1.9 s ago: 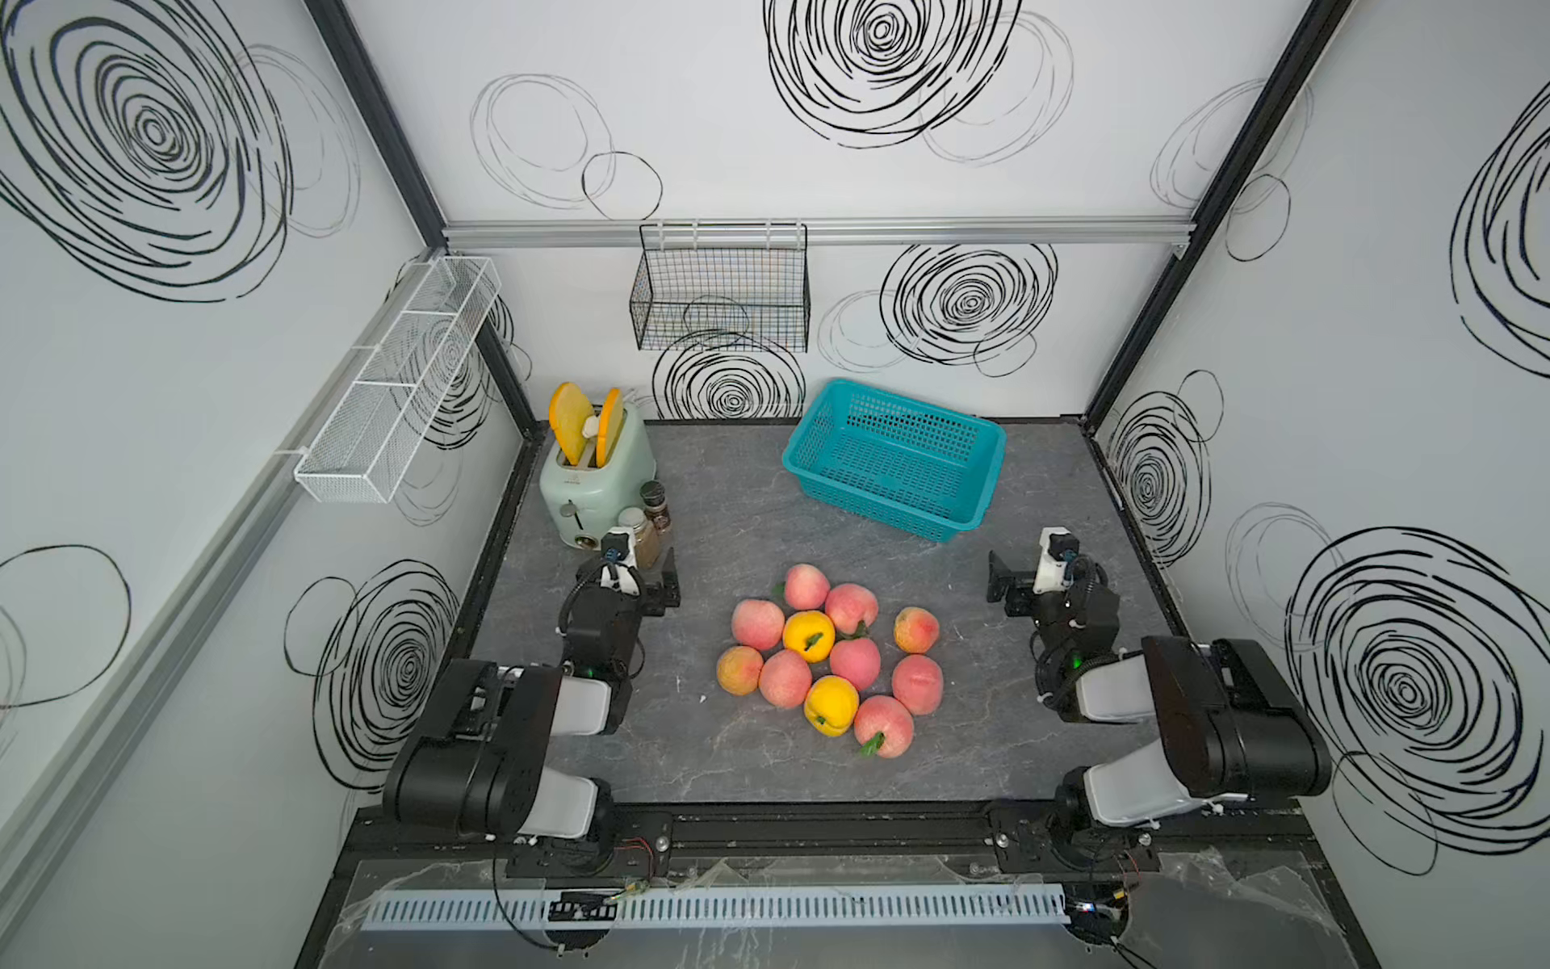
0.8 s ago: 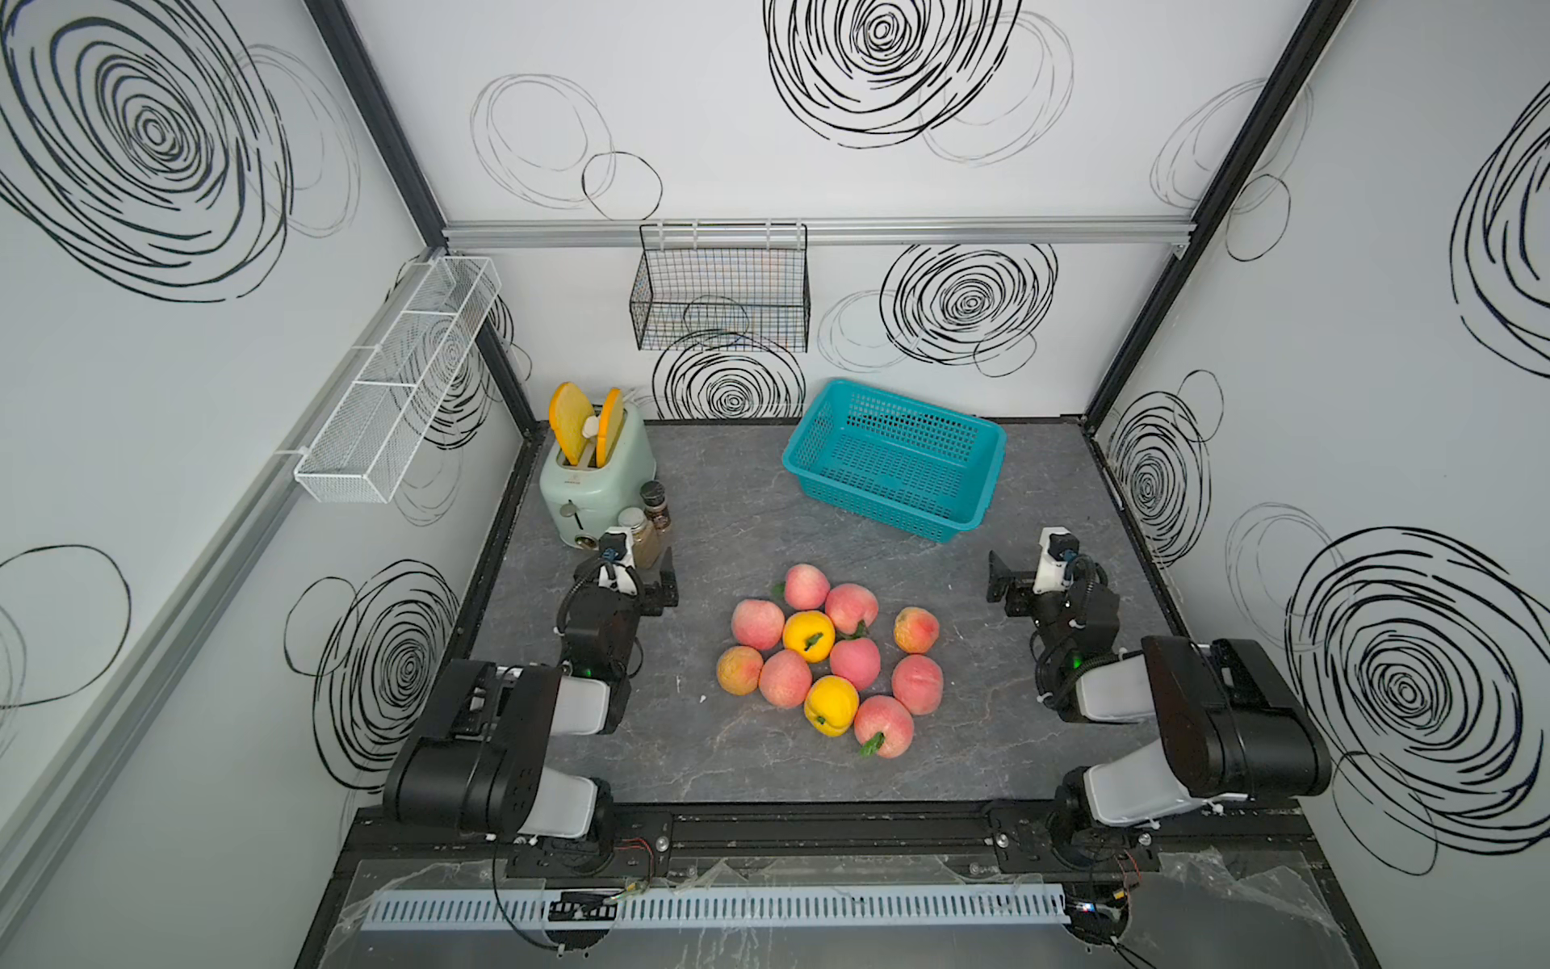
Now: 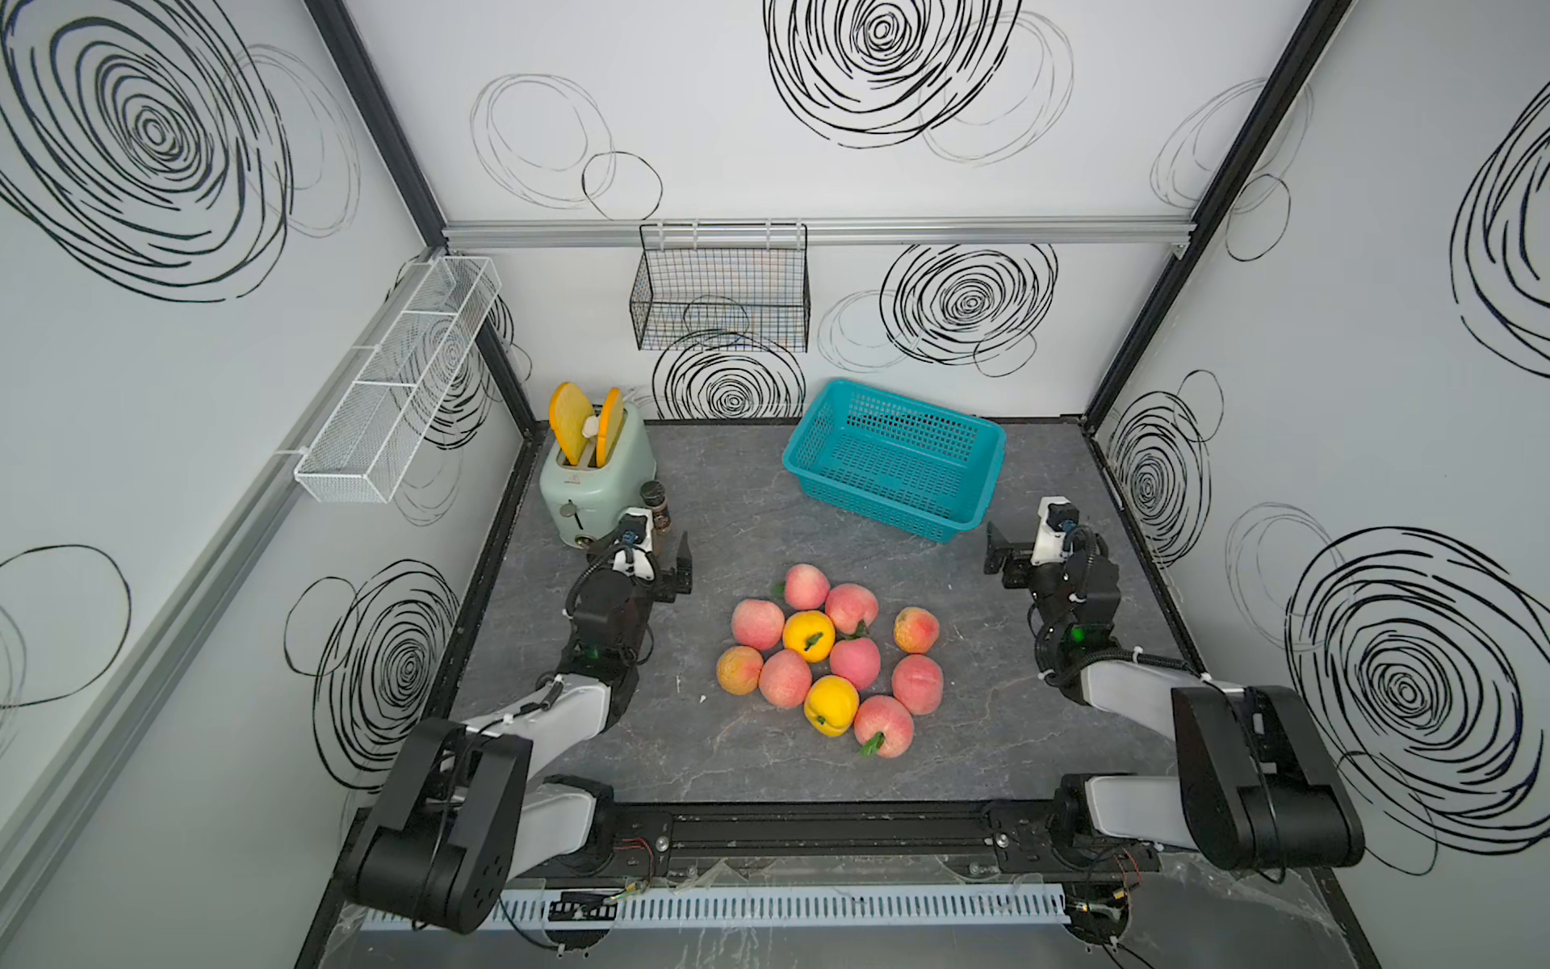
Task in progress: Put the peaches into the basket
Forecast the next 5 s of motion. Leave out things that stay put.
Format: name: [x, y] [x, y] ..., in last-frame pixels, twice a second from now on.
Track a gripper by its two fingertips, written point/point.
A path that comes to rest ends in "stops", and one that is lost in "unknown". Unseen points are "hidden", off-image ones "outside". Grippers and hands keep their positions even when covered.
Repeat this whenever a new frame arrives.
orange peach: [915, 630] [915, 630] [915, 630] [915, 630] [915, 630] [915, 630] [915, 615] [914, 557] [918, 475] [908, 451] [906, 465]
left gripper: [620, 533]/[685, 533] [659, 492]/[724, 494] [802, 577]/[836, 608] [810, 606]/[837, 636] [818, 635]/[838, 665] [815, 642]/[832, 669] [813, 637]/[830, 661] [819, 625]/[836, 647] [823, 606]/[840, 620] [831, 579]/[850, 594] [828, 574]/[850, 586]
right gripper: [988, 523]/[1054, 523] [954, 506]/[1012, 501] [906, 569]/[947, 560] [899, 598]/[936, 583] [892, 626]/[925, 606] [892, 637]/[919, 615] [895, 624]/[922, 602] [895, 567]/[926, 547] [899, 482]/[932, 468] [889, 455]/[923, 443] [886, 468]/[920, 455]

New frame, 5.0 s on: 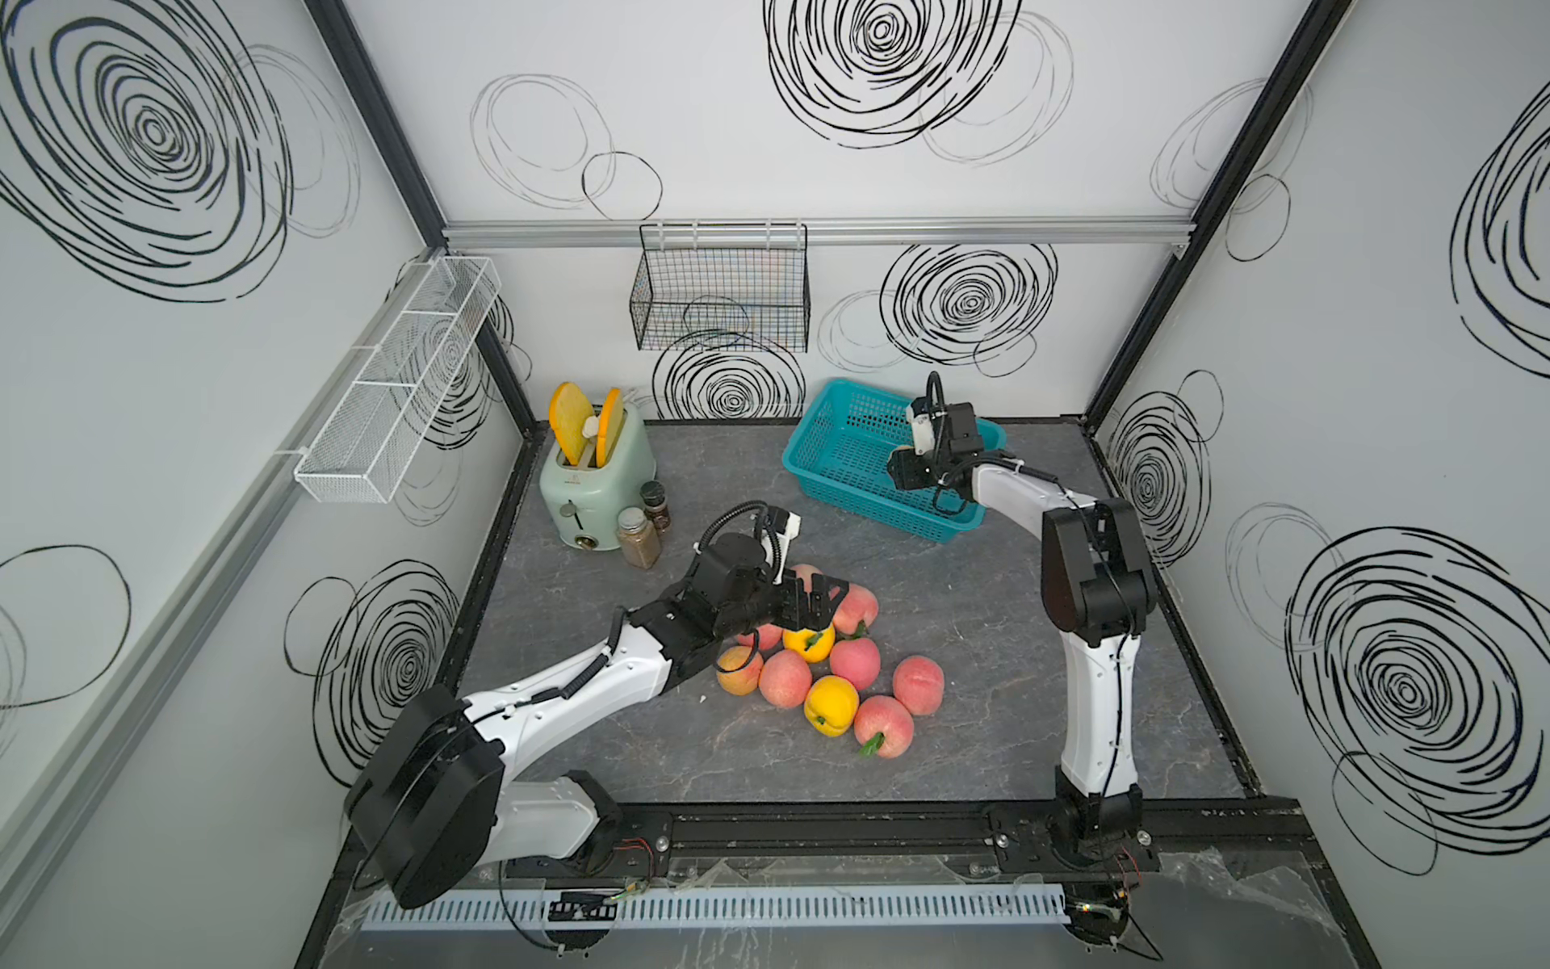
left gripper: [828, 574]/[850, 586] [821, 572]/[843, 584] [811, 574]/[833, 584] [802, 579]/[821, 589] [786, 608]/[799, 623] [771, 637]/[779, 658] [761, 659]/[765, 686] stops
right gripper: [886, 468]/[920, 455] [889, 475]/[920, 463] [881, 472]/[920, 458] [889, 436]/[925, 424] [866, 500]/[901, 488] [851, 573]/[877, 557] [843, 640]/[856, 618] [845, 652]/[848, 630] stops

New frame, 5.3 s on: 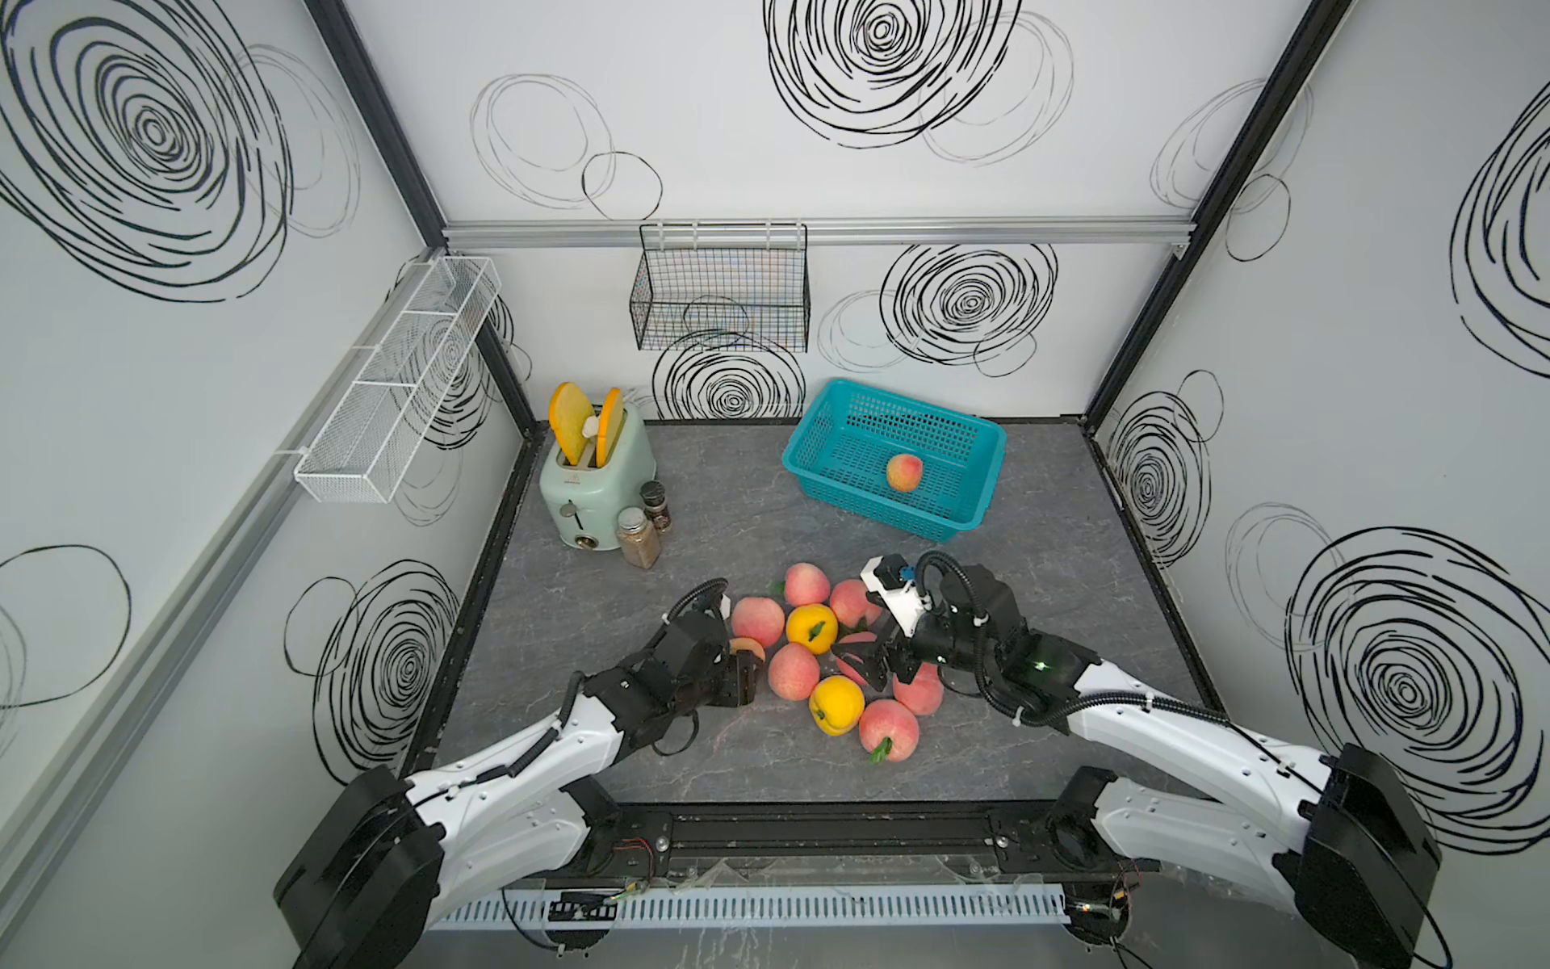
orange peach: [744, 661] [768, 650] [802, 652] [814, 650] [820, 649] [835, 602] [857, 523] [874, 444] [862, 420] [855, 428] [855, 442]
left gripper: [760, 654]/[758, 683] [784, 645]/[782, 673] [816, 647]/[809, 671] [827, 647]/[819, 669] [821, 640]/[819, 674] [803, 624]/[804, 665] [785, 606]/[785, 642] [799, 589]/[800, 619] [809, 577]/[810, 603] [815, 568]/[815, 594] [818, 564]/[817, 588]
right gripper: [840, 661]/[843, 640] [827, 670]/[834, 645] [804, 686]/[819, 654] [804, 679]/[819, 644] [806, 673]/[819, 638] [818, 623]/[837, 592] [838, 543]/[867, 516] [853, 458]/[886, 439] [843, 431]/[874, 414] [837, 438]/[867, 422] [837, 450]/[867, 436]

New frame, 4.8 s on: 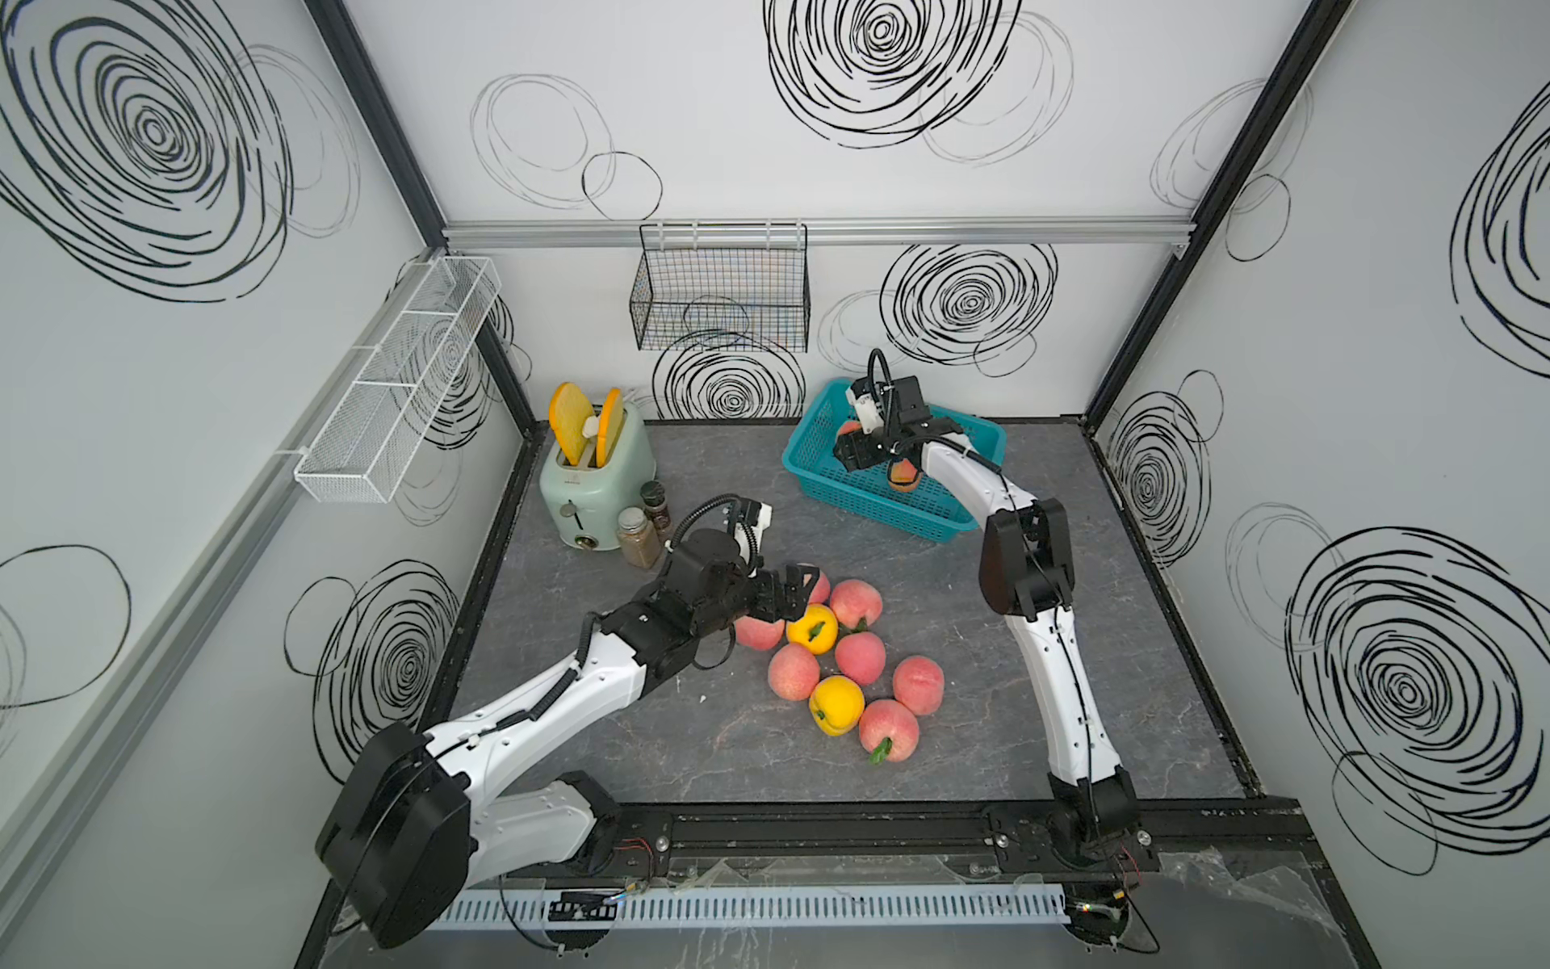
left gripper: [816, 567]/[816, 591] [821, 560]/[819, 584] [817, 560]/[815, 584] [814, 560]/[811, 584] [798, 562]/[795, 589] [780, 575]/[778, 605] [773, 598]/[770, 632] stops
right gripper: [836, 448]/[867, 434] [838, 453]/[867, 438] [838, 455]/[867, 441] [838, 458]/[867, 443] [834, 439]/[864, 424] [835, 477]/[860, 458] [831, 552]/[857, 533] [821, 624]/[847, 604] [818, 638]/[845, 619] stops

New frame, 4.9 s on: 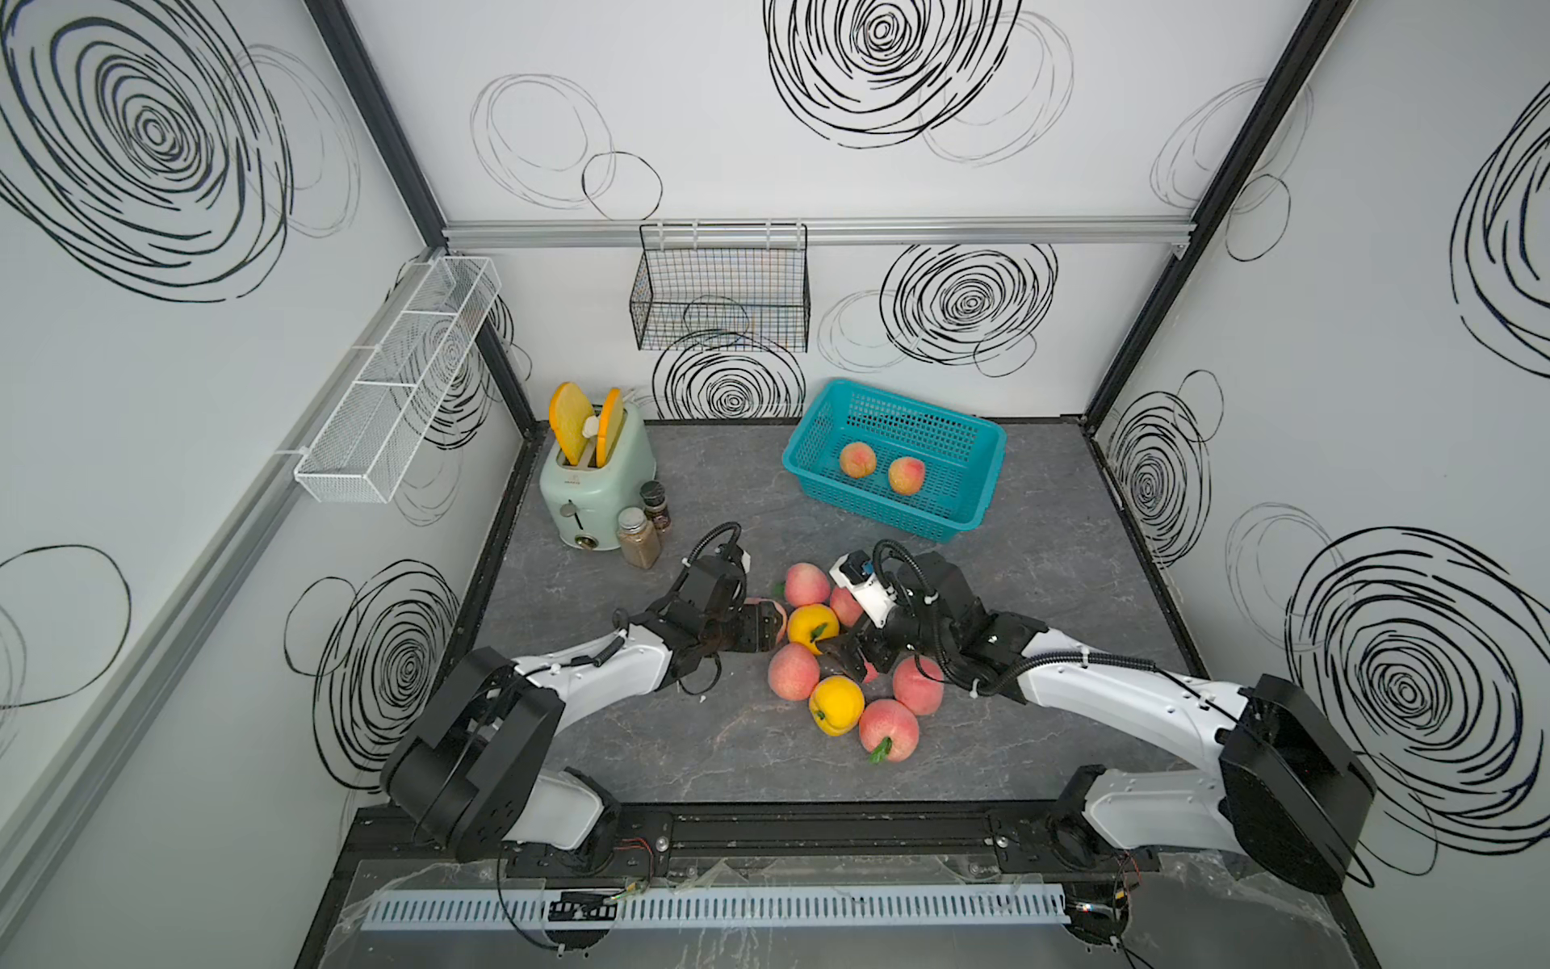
pink peach: [758, 625] [768, 603] [792, 617] [807, 622] [811, 621] [816, 596] [874, 514] [904, 459] [912, 430] [911, 422] [905, 417]
left gripper: [780, 608]/[777, 640] [790, 594]/[785, 623] [812, 610]/[807, 635] [828, 615]/[819, 639] [825, 610]/[823, 643] [814, 596]/[804, 632] [797, 576]/[799, 600] stops
right gripper: [814, 642]/[843, 625] [809, 642]/[838, 625] [801, 646]/[830, 623] [797, 647]/[822, 615] [797, 643]/[821, 611] [797, 623]/[826, 594] [855, 535]/[889, 514] [883, 475]/[921, 457] [888, 441]/[927, 428] [889, 432]/[926, 420] [883, 426]/[919, 414]

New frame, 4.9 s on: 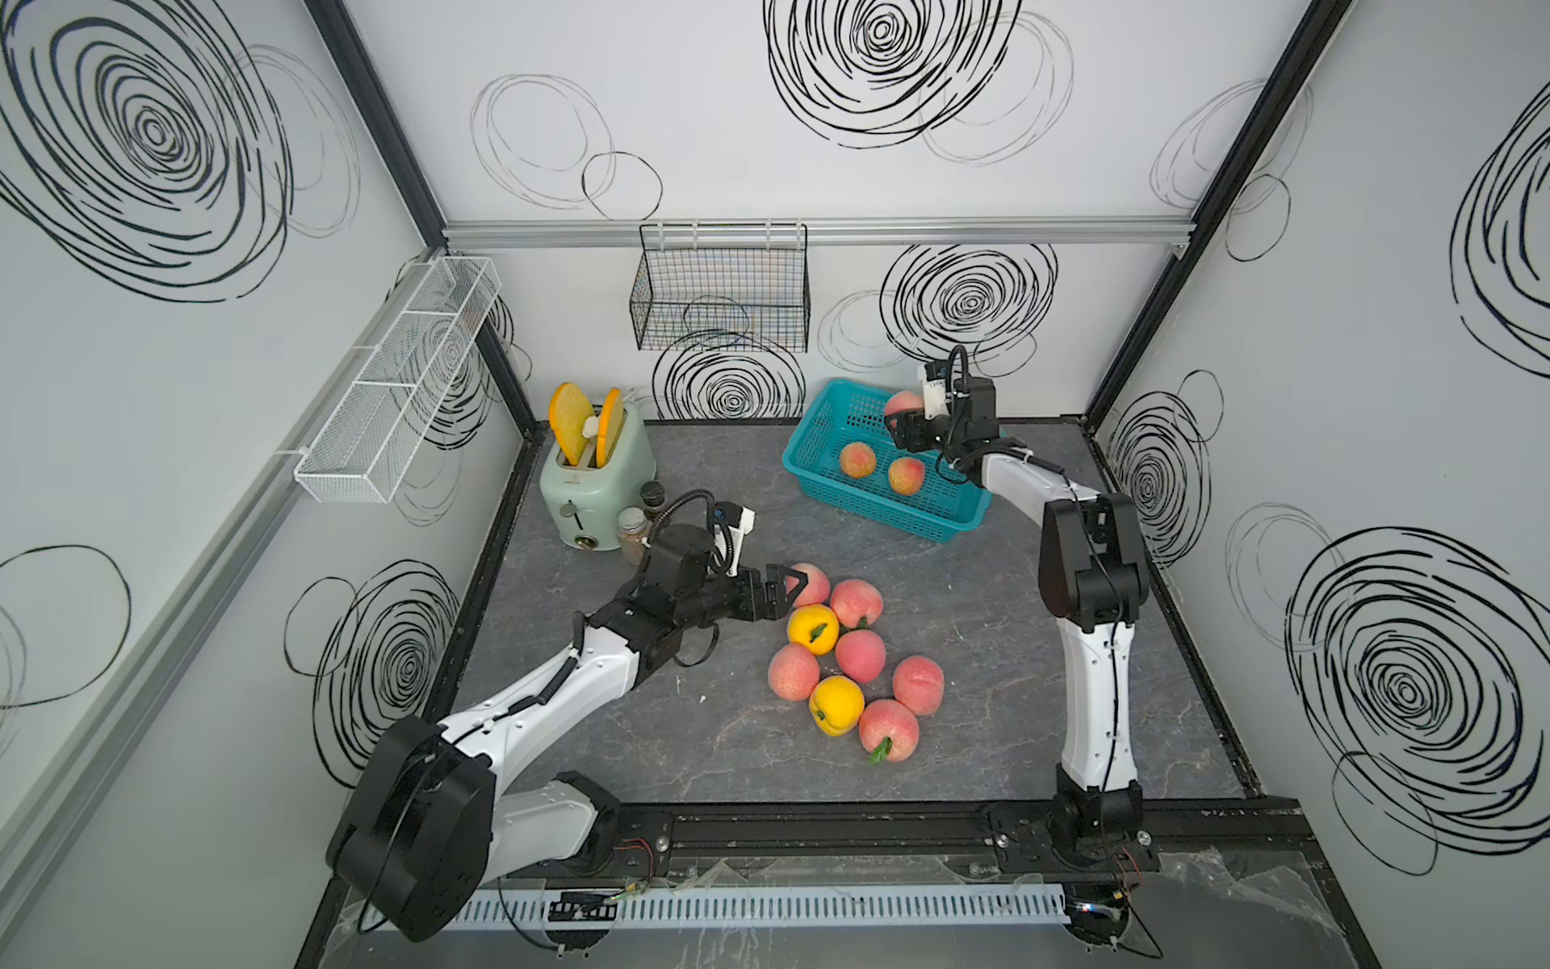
pink peach: [906, 414] [901, 426] [899, 430] [899, 433] stops
left gripper: [799, 569]/[804, 589] [806, 572]/[806, 594] [806, 572]/[806, 595] [808, 573]/[808, 596] [809, 574]/[809, 598] [806, 582]/[801, 611] [805, 609]/[797, 641] [806, 644]/[797, 676] [806, 662]/[797, 696] stops
right gripper: [884, 424]/[920, 412] [881, 434]/[915, 422] [880, 437]/[914, 423] [879, 438]/[913, 426] [876, 438]/[913, 425] [879, 429]/[916, 415] [875, 472]/[912, 458] [863, 551]/[899, 539] [847, 621]/[877, 607] [846, 653]/[869, 633] [848, 656]/[869, 637]

